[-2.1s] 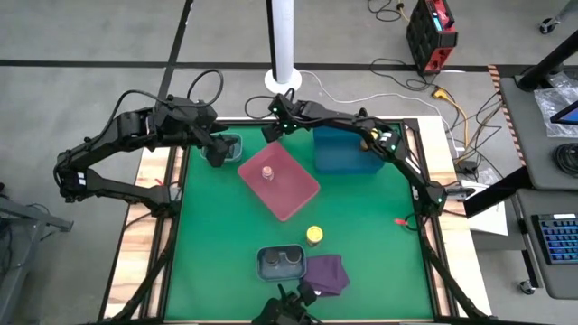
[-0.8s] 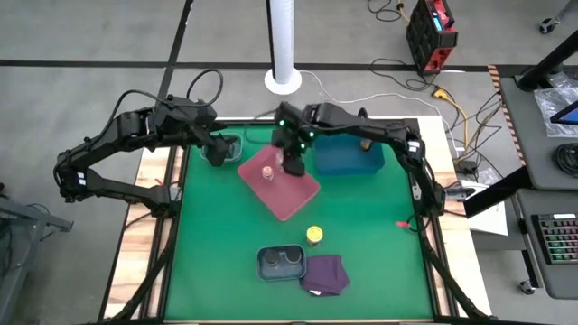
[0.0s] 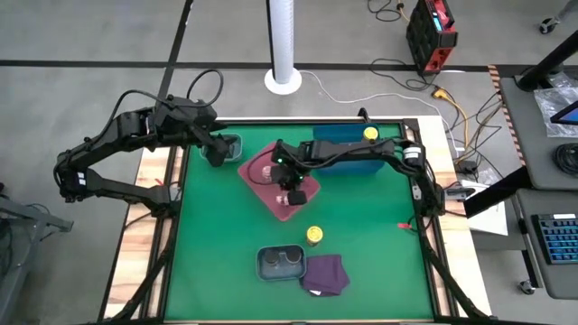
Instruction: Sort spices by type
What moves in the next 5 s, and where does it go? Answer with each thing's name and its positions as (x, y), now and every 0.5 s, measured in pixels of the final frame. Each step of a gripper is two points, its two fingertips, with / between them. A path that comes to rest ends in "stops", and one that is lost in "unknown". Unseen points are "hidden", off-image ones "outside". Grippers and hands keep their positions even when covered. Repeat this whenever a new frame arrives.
pink spice bottle: (283, 200) (284, 208) (284, 210) (284, 207) (284, 201) (285, 196) (286, 198) (285, 197) (282, 178) (292, 154) (293, 160)
robot's left gripper: (228, 127)/(236, 139) (228, 127)/(236, 139) (228, 127)/(236, 139) (228, 127)/(236, 139) (229, 127)/(237, 139) (229, 127)/(237, 139) (229, 127)/(237, 139) (228, 126)/(236, 138) (233, 133)/(239, 147) (267, 136)/(267, 152) (293, 138)/(292, 152)
robot's right gripper: (280, 188)/(280, 187) (285, 197)/(284, 194) (285, 209)/(283, 197) (286, 210)/(284, 199) (283, 198)/(283, 195) (284, 197)/(284, 192) (291, 205)/(291, 193) (289, 203)/(289, 195) (283, 185)/(284, 176) (287, 161)/(286, 151) (286, 164)/(286, 153)

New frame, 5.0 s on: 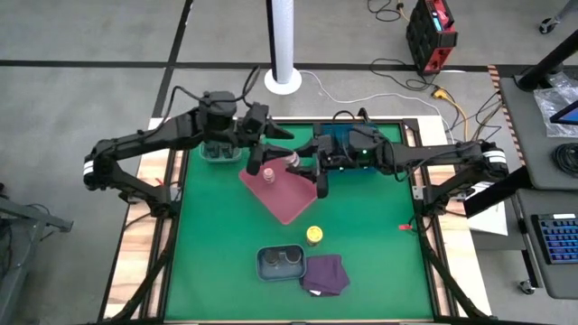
pink spice bottle: (293, 160) (293, 157) (291, 156) (291, 154) (292, 152) (293, 151) (288, 164) (283, 177) (284, 189) stops
robot's left gripper: (293, 138)/(292, 152) (291, 138)/(289, 154) (290, 139)/(288, 160) (297, 146)/(294, 165) (296, 149)/(295, 161) (296, 144)/(296, 154) (286, 142)/(290, 151) (283, 177)/(286, 186) (286, 183)/(289, 191) stops
robot's right gripper: (286, 164)/(286, 153) (286, 163)/(286, 152) (286, 162)/(286, 150) (286, 162)/(286, 150) (286, 162)/(286, 150) (286, 162)/(288, 147) (308, 160)/(314, 149) stops

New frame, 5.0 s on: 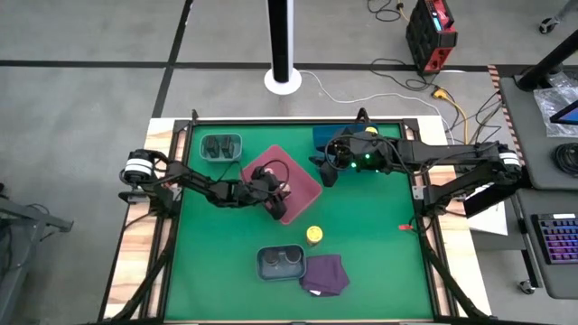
robot's left gripper: (286, 184)/(290, 192) (285, 184)/(289, 191) (284, 182)/(290, 191) (285, 181)/(291, 191) (283, 177)/(290, 188) (266, 158)/(273, 172) (242, 133)/(248, 151) (238, 133)/(244, 149) stops
robot's right gripper: (310, 156)/(316, 147) (310, 156)/(316, 148) (310, 156)/(316, 148) (310, 156)/(316, 148) (310, 156)/(316, 148) (313, 170)/(319, 161) (322, 221)/(332, 217) (307, 225)/(319, 222) (303, 228)/(320, 223) (304, 233)/(325, 228) (305, 236)/(324, 232)

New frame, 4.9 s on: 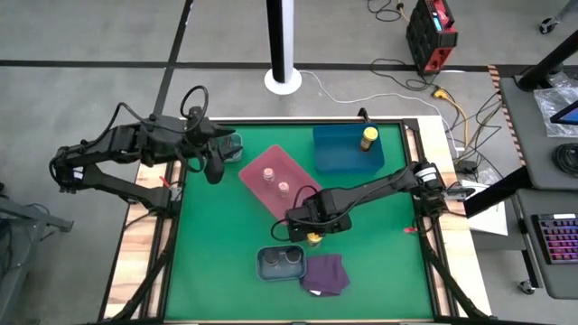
yellow-capped spice jar: (313, 236) (314, 237) (322, 233) (340, 175) (340, 141) (331, 144) stops
robot's left gripper: (236, 132)/(242, 147) (235, 130)/(241, 144) (235, 130)/(241, 144) (235, 126)/(243, 140) (232, 121)/(241, 134) (230, 118)/(239, 130) (230, 118)/(239, 130) (230, 118)/(239, 130) (230, 118)/(239, 130) (248, 154)/(249, 169) (218, 153)/(218, 168)
robot's right gripper: (305, 236)/(326, 231) (306, 236)/(319, 234) (313, 232)/(326, 229) (332, 176)/(345, 174) (333, 139)/(344, 137) (325, 142)/(336, 139) (324, 141)/(334, 137) (323, 140)/(336, 135) (320, 116)/(332, 108) (299, 139)/(303, 115) (327, 149)/(332, 133)

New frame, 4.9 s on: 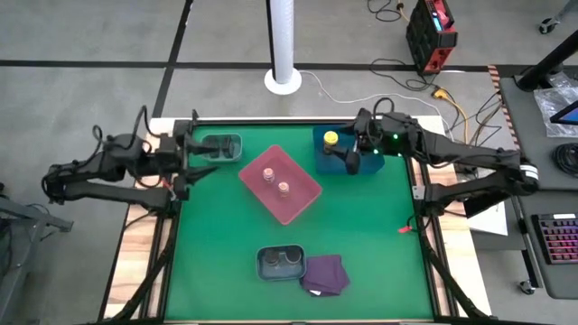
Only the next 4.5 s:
robot's left gripper: (222, 151)/(222, 167) (210, 165)/(210, 180) (228, 179)/(228, 193) (223, 172)/(224, 187) (225, 174)/(226, 188) (228, 176)/(229, 190) (229, 177)/(230, 191) stops
robot's right gripper: (325, 145)/(331, 128) (343, 188)/(338, 170) (360, 196)/(357, 179) (377, 188)/(377, 170) (368, 190)/(363, 178) (363, 190)/(364, 175) (363, 198)/(363, 180) stops

